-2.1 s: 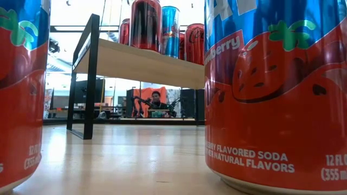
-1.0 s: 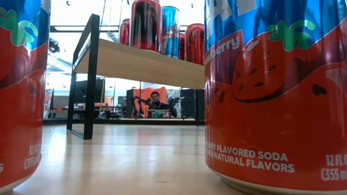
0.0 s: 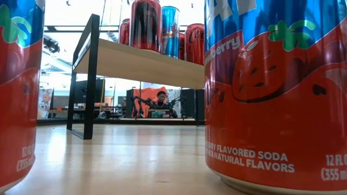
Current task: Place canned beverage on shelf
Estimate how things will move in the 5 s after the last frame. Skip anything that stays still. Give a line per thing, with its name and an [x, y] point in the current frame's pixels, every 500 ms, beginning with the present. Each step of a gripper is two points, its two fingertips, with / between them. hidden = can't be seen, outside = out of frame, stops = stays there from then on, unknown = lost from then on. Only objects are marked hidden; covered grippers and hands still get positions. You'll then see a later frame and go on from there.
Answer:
red and blue strawberry Fanta can: [19, 92] [17, 91] [9, 83] [31, 12] [84, 7] [125, 4] [105, 5] [77, 11] [91, 16] [97, 24] [99, 28]
red and black Coca-Cola can: [146, 26] [146, 26] [146, 26] [146, 26] [149, 28] [152, 29] stops
left gripper: outside [0, 38]/[41, 37] [0, 41]/[23, 42] outside outside outside outside outside [92, 14]/[112, 8] [92, 20]/[113, 15] [92, 23]/[114, 19]

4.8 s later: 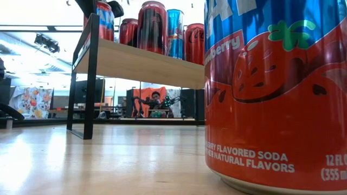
red and blue strawberry Fanta can: [278, 93] [278, 93] [278, 93] [278, 93] [278, 93] [278, 93] [277, 94] [277, 94] [277, 94] [209, 48] [145, 10]
left gripper: [92, 22]/[114, 17] [92, 24]/[114, 21] [97, 18]/[115, 20] [103, 0]/[118, 16] outside outside outside outside [255, 33]/[204, 41] outside outside
right gripper: outside outside outside outside outside outside outside outside outside [314, 7]/[320, 0] [296, 21]/[301, 3]

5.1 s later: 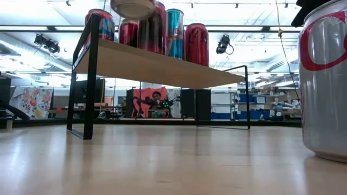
red and blue strawberry Fanta can: [133, 3] [114, 10] [114, 15] [114, 18] stops
right gripper: [291, 25]/[297, 4] [288, 24]/[291, 3] [286, 23]/[288, 1] [284, 23]/[287, 0] [284, 22]/[287, 0] [283, 22]/[286, 0] [290, 13]/[295, 0] outside outside [293, 12]/[325, 0] [293, 40]/[344, 19]

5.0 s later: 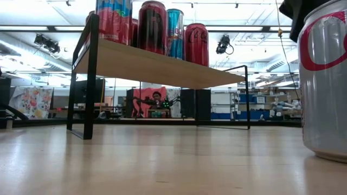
silver Diet Coke can: [326, 82] [324, 82] [320, 70] [268, 41] [235, 38] [225, 42] [223, 46] [222, 48] [222, 50] stops
right gripper: [293, 40]/[344, 19] [290, 63]/[346, 35] [285, 60]/[334, 34] [255, 24]/[270, 21] [232, 21]/[232, 25] [221, 25]/[223, 33] [217, 28]/[222, 37] [215, 28]/[220, 36] [213, 29]/[218, 35] [212, 29]/[216, 33] [217, 32]/[223, 37]

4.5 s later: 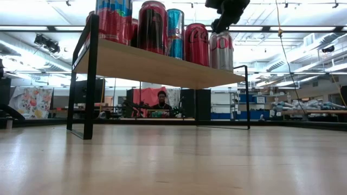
right gripper: [212, 29]/[216, 33] [217, 32]/[223, 37] [222, 35]/[229, 41] [226, 37]/[233, 45] [224, 40]/[230, 48] [225, 44]/[231, 53] [229, 44]/[231, 54] [228, 42]/[220, 43] [223, 39]/[216, 40] [217, 36]/[217, 42] [218, 36]/[220, 43]

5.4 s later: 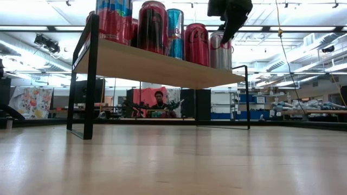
left gripper: outside outside outside outside outside outside [92, 4]/[87, 2] [82, 2]/[77, 1] [74, 0]/[68, 0] outside outside
right gripper: [218, 36]/[222, 44] [227, 28]/[228, 23] [235, 20]/[234, 2] [245, 24]/[242, 3] [255, 38]/[252, 18] [257, 41]/[257, 22] [260, 43]/[261, 26] [262, 46]/[263, 30] [263, 49]/[265, 34] [263, 49]/[265, 36] [263, 50]/[265, 37]

